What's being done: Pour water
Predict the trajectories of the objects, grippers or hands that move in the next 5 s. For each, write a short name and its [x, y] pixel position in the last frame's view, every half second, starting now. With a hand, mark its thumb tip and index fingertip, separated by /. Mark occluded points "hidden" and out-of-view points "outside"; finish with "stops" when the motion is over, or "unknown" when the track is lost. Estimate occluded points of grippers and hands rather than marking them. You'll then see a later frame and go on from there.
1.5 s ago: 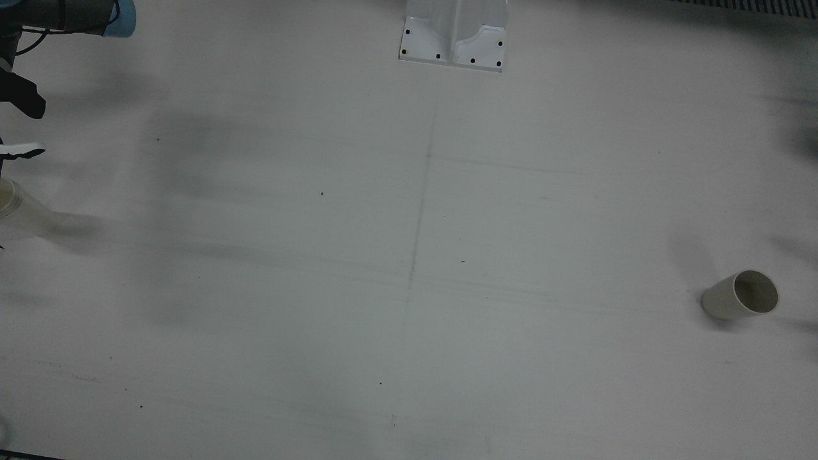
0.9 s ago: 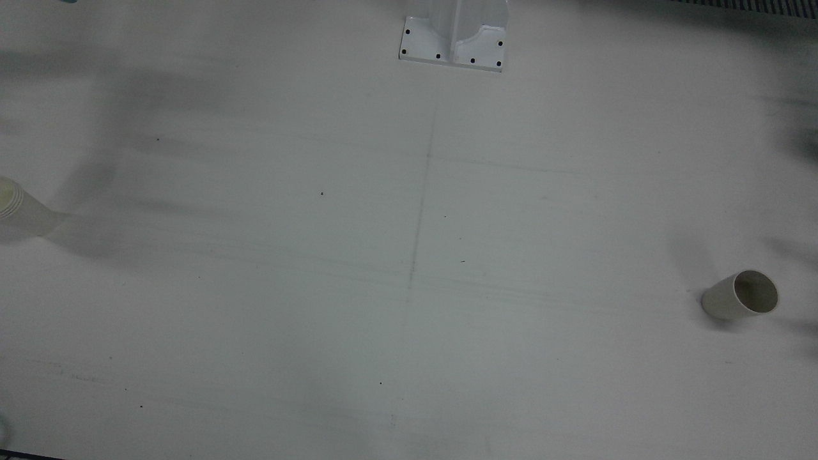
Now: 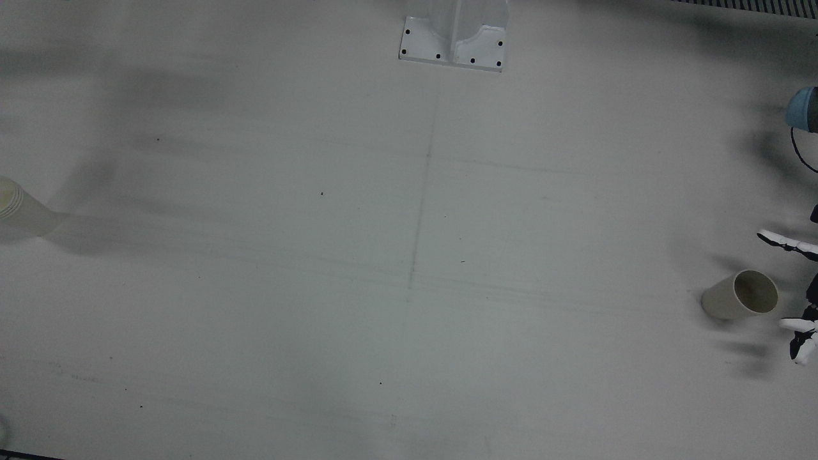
right robot hand: [758, 233]/[780, 323] [744, 240]/[764, 328] [731, 247]/[748, 333] [717, 254]/[733, 338] [716, 260]/[734, 327] [714, 265]/[736, 314] [713, 268]/[737, 305] [713, 266]/[736, 302] stops

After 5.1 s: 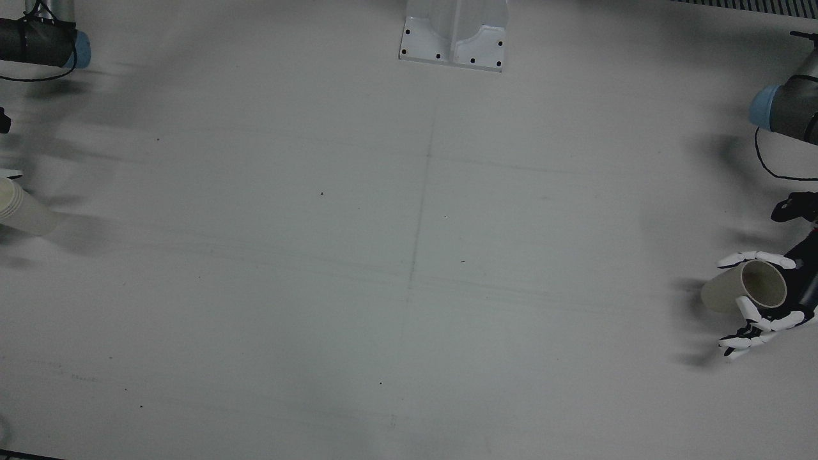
beige cup: [745, 287] [754, 284] [756, 279] [748, 268] [710, 253] [592, 226] [510, 202] [451, 179] [453, 176] [598, 216] [690, 243]
stack of white paper cups: [18, 208] [22, 209] [24, 210] hidden hidden hidden hidden hidden [239, 116] hidden hidden
left robot hand: [22, 174]/[0, 222] [48, 182]/[11, 227] [64, 188]/[18, 230] outside outside outside outside outside [211, 79]/[234, 123] outside outside
right robot hand: [718, 264]/[740, 298] [726, 262]/[749, 295] [728, 257]/[752, 290] [718, 246]/[743, 279] [680, 230]/[701, 263] [567, 201]/[567, 233] [499, 175]/[480, 207] [458, 151]/[422, 183] [465, 147]/[426, 179] [584, 188]/[579, 220] [661, 217]/[675, 249]

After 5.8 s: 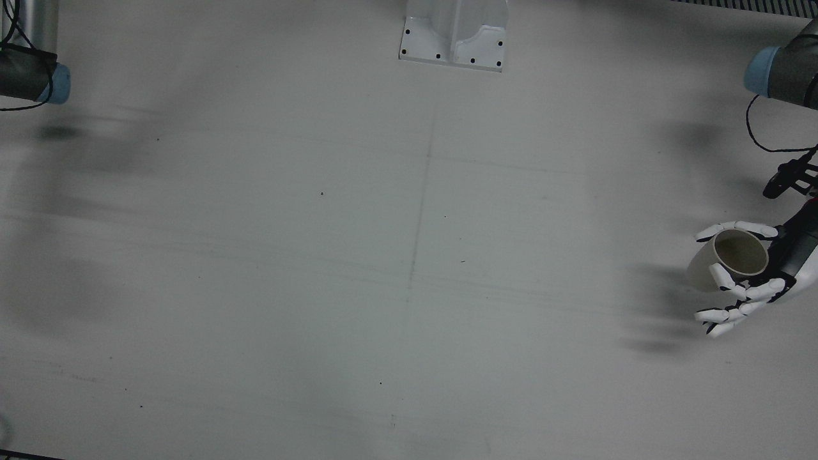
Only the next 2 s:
beige cup: [729, 261] [702, 259] [676, 257] [678, 263] [683, 270]
right robot hand: [697, 238]/[713, 266] [671, 232]/[683, 266] [645, 227]/[652, 266] [654, 227]/[662, 290] [666, 228]/[676, 318]

